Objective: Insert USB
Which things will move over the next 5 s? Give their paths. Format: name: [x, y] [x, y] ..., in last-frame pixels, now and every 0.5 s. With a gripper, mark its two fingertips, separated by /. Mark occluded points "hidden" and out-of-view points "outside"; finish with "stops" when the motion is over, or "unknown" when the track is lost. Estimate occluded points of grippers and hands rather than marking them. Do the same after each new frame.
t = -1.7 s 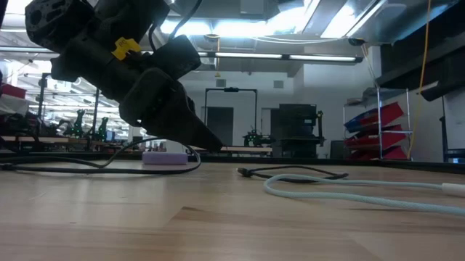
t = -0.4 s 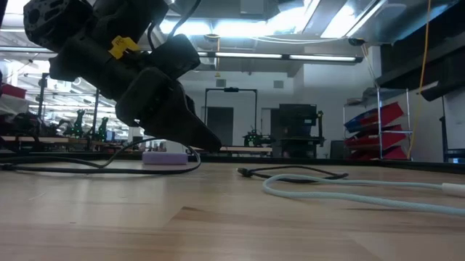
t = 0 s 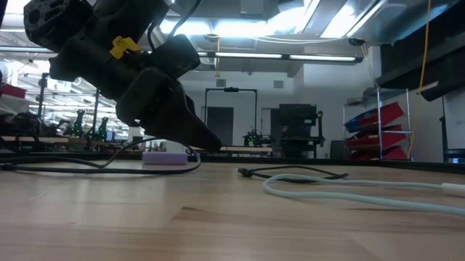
robot's left gripper: [221, 141]/[220, 144] [220, 141]/[220, 143] [220, 141]/[221, 143] [220, 143]/[220, 143] [217, 146]/[217, 148] [214, 150]/[212, 151] [214, 150]/[212, 153] [214, 150]/[212, 152] [213, 149]/[211, 152] [214, 148]/[212, 152] [214, 146]/[216, 148]
robot's right gripper: outside outside outside outside outside outside outside outside [433, 54]/[413, 45] [325, 51]/[313, 64] [297, 99]/[296, 101]

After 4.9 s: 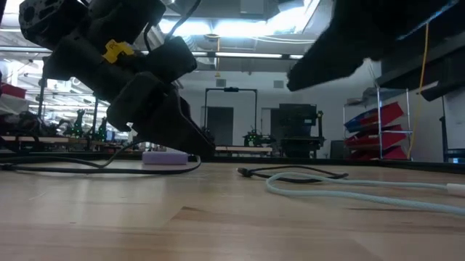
short black USB cable: [293, 173] [293, 173] [293, 173] [293, 173] [293, 173] [296, 173] [294, 164] [291, 155] [292, 138] [294, 133] [290, 133]
robot's left gripper: [215, 146]/[214, 150] [214, 141]/[218, 148] [221, 150]/[221, 167] [227, 151]/[226, 170] [230, 149]/[228, 169] [230, 150]/[228, 169] [231, 151]/[229, 169] [231, 152]/[229, 170] [232, 154]/[229, 171] [234, 150]/[231, 168] [234, 141]/[231, 160]
robot's right gripper: [290, 83]/[289, 91] [300, 145]/[296, 139] [247, 129]/[252, 129] [242, 161]/[255, 156] [244, 174]/[258, 168] [248, 177]/[259, 173] [255, 181]/[259, 179] [262, 171]/[262, 171] [270, 96]/[270, 96] [275, 75]/[274, 75] [265, 74]/[265, 74]

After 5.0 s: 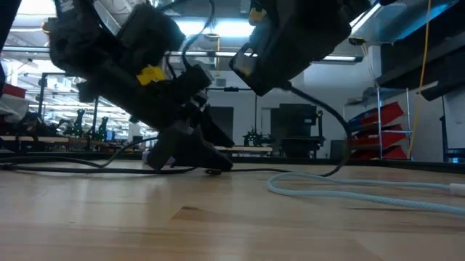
short black USB cable: [290, 133] [315, 144] [312, 157] [283, 161] [266, 160] [259, 158] [258, 158] [259, 159] stops
light blue braided cable: [365, 191] [366, 191] [358, 189] [344, 186] [336, 184] stops
robot's left gripper: [234, 141]/[231, 160] [208, 40]/[201, 27] [181, 8]/outside [179, 50]/[197, 35] [184, 35]/[203, 20] [181, 56]/[199, 42] [121, 64]/[120, 15] outside outside outside outside
robot's right gripper: [265, 74]/[265, 74] [342, 123]/[342, 123] [374, 143]/[374, 143] [350, 126]/[349, 126] [342, 123]/[342, 123] [310, 107]/[310, 107] [316, 110]/[316, 110] [317, 108]/[317, 108] stops

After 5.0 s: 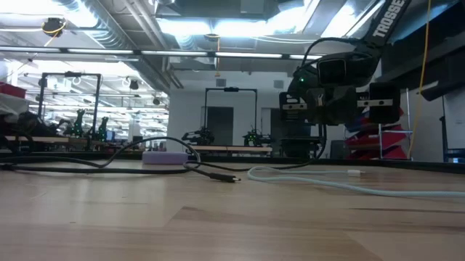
short black USB cable: [262, 159] [262, 159] [263, 158] [264, 158] [259, 160] [255, 161] [251, 162] [246, 150] [242, 138] [238, 126] [236, 122]
robot's right gripper: [321, 110]/[320, 110] [321, 112]/[320, 112] [320, 116]/[320, 116] [319, 118]/[319, 118] [318, 120]/[318, 120] [319, 121]/[319, 121] [287, 133]/[287, 133] [269, 88]/[269, 88] [245, 58]/[245, 58] [234, 40]/[234, 40] [229, 27]/[229, 27]

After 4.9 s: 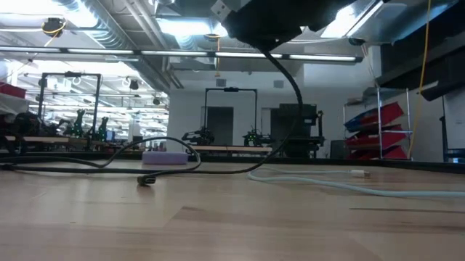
robot's right gripper: [230, 30]/[230, 30] [225, 27]/[225, 27] [231, 21]/[231, 21] [230, 19]/[230, 19] [231, 20]/[231, 20] [231, 21]/[231, 21] [230, 20]/[230, 20] [230, 19]/[230, 19] [235, 29]/[235, 29] [235, 29]/[235, 29] [239, 41]/[239, 42]

